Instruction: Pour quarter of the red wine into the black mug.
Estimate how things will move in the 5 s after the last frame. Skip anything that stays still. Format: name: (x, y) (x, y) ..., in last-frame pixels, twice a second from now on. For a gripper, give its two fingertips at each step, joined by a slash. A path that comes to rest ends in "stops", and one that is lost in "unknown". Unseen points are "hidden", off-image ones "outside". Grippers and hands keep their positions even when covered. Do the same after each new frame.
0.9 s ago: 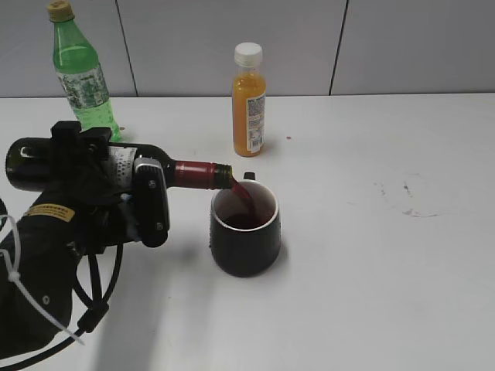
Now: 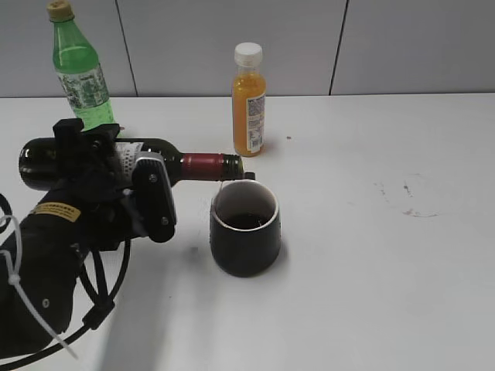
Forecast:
red wine bottle: (120, 164) (134, 119) (112, 97) (119, 92) (132, 89) (148, 105) (149, 115) stops
robot's left gripper: (110, 132)/(119, 174) (107, 105)/(142, 139) (88, 119)/(137, 128) (114, 106)/(154, 111) (134, 83)/(167, 94) (150, 105)/(180, 118) (148, 116)/(178, 128) (145, 115)/(176, 127) (138, 94)/(177, 108) outside outside

